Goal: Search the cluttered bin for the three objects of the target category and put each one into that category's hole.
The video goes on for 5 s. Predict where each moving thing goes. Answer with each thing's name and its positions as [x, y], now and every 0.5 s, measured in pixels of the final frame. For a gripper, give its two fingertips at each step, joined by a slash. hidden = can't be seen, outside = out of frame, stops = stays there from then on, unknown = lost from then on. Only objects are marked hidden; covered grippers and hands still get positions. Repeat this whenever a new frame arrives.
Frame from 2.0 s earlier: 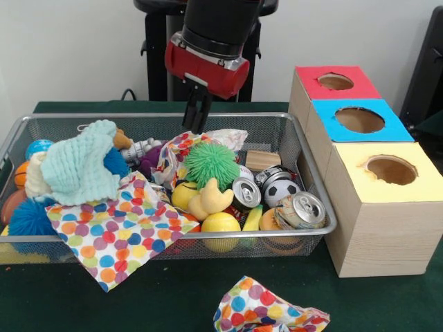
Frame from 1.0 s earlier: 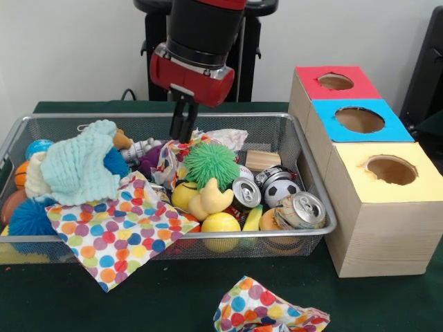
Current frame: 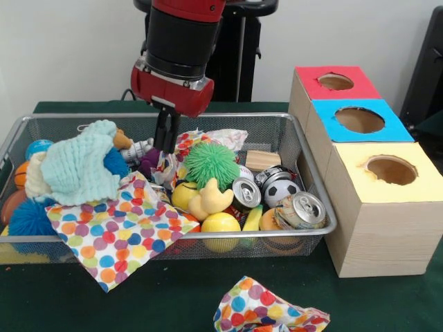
gripper: [159, 150]/[159, 150] [157, 151]/[157, 151] [160, 153]/[160, 153] [165, 154]/[165, 154] [132, 153]/[132, 153] [104, 153]/[104, 153] [128, 161]/[101, 153] [132, 162]/[105, 154] [160, 174]/[132, 169] [174, 201]/[147, 197] [171, 232]/[144, 228]

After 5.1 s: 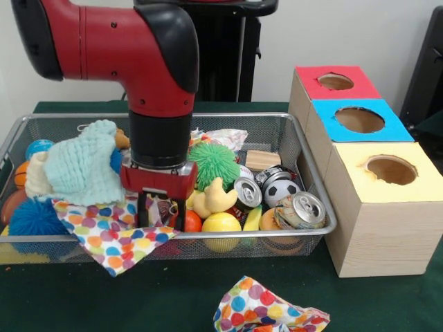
polka-dot napkin: [116, 230] [123, 225] [126, 219] [127, 217] [125, 216] [125, 216] [121, 210] [109, 168] [100, 116] [104, 97] [122, 94]
multicolored spiky caterpillar toy: [142, 248] [142, 248] [140, 248] [139, 248] [137, 248] [135, 247] [134, 243] [134, 207] [132, 165] [133, 150] [148, 145]
light blue cloth: [84, 166] [87, 166] [87, 167] [87, 167] [87, 167] [86, 167] [84, 165] [80, 160] [79, 159] [80, 160] [83, 161]
cream cloth: [68, 194] [68, 194] [68, 194] [68, 194] [68, 194] [68, 194] [68, 194] [72, 195] [77, 197] stops
red-orange ball: [185, 225] [186, 225] [186, 223] [185, 221] [183, 221] [179, 222] [178, 221] [174, 224] [169, 232] [168, 236] [168, 236]
gripper: [171, 237]/[144, 233] [176, 244]/[149, 241] [171, 251]/[144, 248] [169, 253]/[142, 251] [167, 252]/[139, 250] [147, 251]/[147, 251] [149, 247]/[149, 247] [137, 195]/[137, 195] [134, 137]/[133, 137] [140, 127]/[140, 127] [153, 125]/[152, 125]

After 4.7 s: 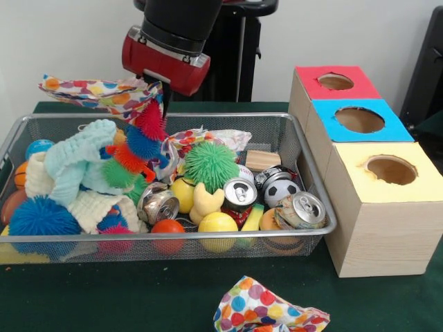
polka-dot napkin: [107, 96] [132, 93] [158, 91] [166, 95] [166, 100] [161, 106] [162, 215] stops
multicolored spiky caterpillar toy: [136, 148] [156, 142] [179, 139] [186, 142] [187, 146] [186, 151] [212, 195] stops
gripper: [143, 127]/[143, 127] [166, 123]/[166, 122] [192, 119]/[192, 119] [196, 122]/[195, 122] [196, 126]/[196, 126] [196, 128]/[194, 127] [208, 134]/[181, 123] [206, 142]/[180, 132] [192, 166]/[165, 158] [195, 177]/[168, 170] [180, 175]/[175, 174]

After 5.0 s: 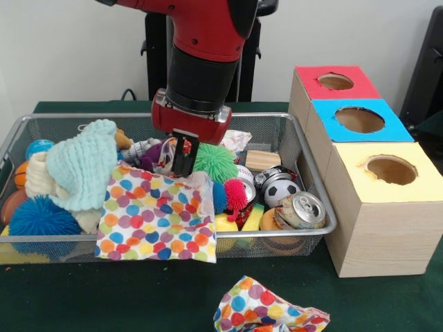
polka-dot napkin: [159, 215] [159, 213] [170, 201] [181, 197] [179, 198] [165, 199] [157, 200] [155, 201] [146, 203] [131, 208] [124, 210]
multicolored spiky caterpillar toy: [210, 195] [210, 195] [220, 194] [230, 194] [228, 197] [221, 199] [219, 199] [218, 199] [216, 198] [221, 201] [220, 204]
light blue cloth: [84, 166] [84, 166] [86, 166] [86, 166] [86, 166] [84, 165] [82, 165] [82, 165] [81, 164] [77, 160] [75, 159]
red-orange ball: hidden hidden [168, 237] [173, 237] [174, 237] [173, 237] [168, 238] [167, 238] [164, 238] [158, 239] hidden
yellow tennis ball: [219, 232] [219, 232] [219, 232] [222, 229] [224, 229] [217, 230] [212, 230] [211, 230] [207, 229] [192, 222] [185, 219]
crushed black and red can: [239, 201] [239, 201] [242, 199] [244, 197] hidden hidden [246, 195] stops
gripper: [183, 176]/[173, 173] [187, 179]/[187, 179] [215, 193]/[215, 193] [246, 212]/[246, 212] [265, 240]/[265, 240] [240, 248]/[240, 248] [236, 250]/[236, 250] [236, 250]/[236, 250] [234, 249]/[234, 249] [193, 244]/[193, 244] [172, 239]/[172, 239]

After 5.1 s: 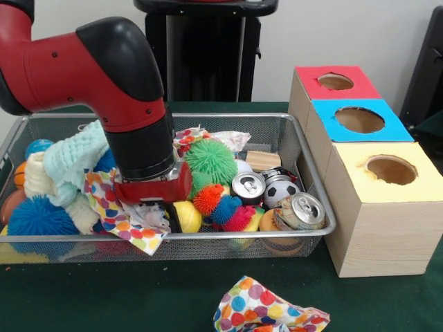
polka-dot napkin: [123, 210] [117, 213] [107, 214] [101, 215] [92, 214] [82, 213] [69, 212] [49, 210] [31, 210] [26, 210] [23, 211]
multicolored spiky caterpillar toy: [110, 234] [109, 235] [107, 238] [105, 239] [100, 240] [94, 240] [89, 240] [82, 240] [73, 240] [71, 240] [69, 240]
light blue cloth: [75, 159] [74, 161] [71, 164] [68, 166] [64, 167] [58, 168] [52, 165] [51, 158] [47, 154] stops
cream cloth: [69, 197] [68, 198] [66, 199] [66, 199] [64, 200] [64, 200] [64, 202] [69, 205] [78, 210] stops
red-orange ball: hidden hidden hidden hidden hidden hidden [122, 227] [120, 227] [132, 231] stops
gripper: [170, 239]/[170, 239] [165, 245]/[165, 245] [150, 256]/[150, 256] [148, 257]/[148, 257] [140, 254]/[140, 254] [132, 253]/[132, 253] [121, 256]/[121, 256] [105, 250]/[105, 250] [87, 247]/[87, 247] [81, 247]/[81, 247] [79, 248]/[79, 248]

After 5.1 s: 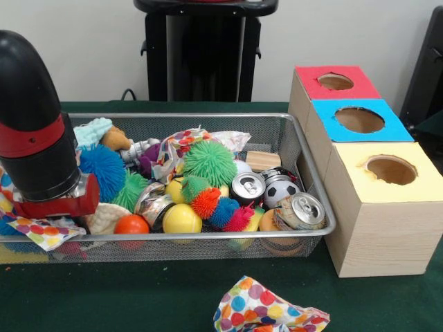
polka-dot napkin: [23, 211] [20, 211] [12, 200] hidden hidden hidden hidden hidden hidden hidden hidden
multicolored spiky caterpillar toy: [69, 240] [66, 240] [55, 229] [19, 188] [27, 204] [44, 218] stops
light blue cloth: [45, 154] [44, 154] [42, 150] [40, 143] [33, 147] [30, 152] stops
cream cloth: [78, 211] [78, 211] [79, 210] [79, 203] [73, 201] [64, 200] stops
red-orange ball: [132, 231] [132, 231] [132, 231] [133, 233] [134, 233] [136, 235] [138, 238] stops
blue spiky ball: [99, 172] [98, 172] [98, 171] [98, 172] [99, 185] [104, 203] [111, 208] stops
gripper: [79, 248]/[79, 248] [77, 248]/[77, 248] [71, 234]/[71, 234] [28, 179]/[28, 179] outside outside [35, 168]/[35, 168] [77, 172]/[46, 172] [68, 166]/[38, 165] [65, 162]/[36, 160] [69, 161]/[40, 159]

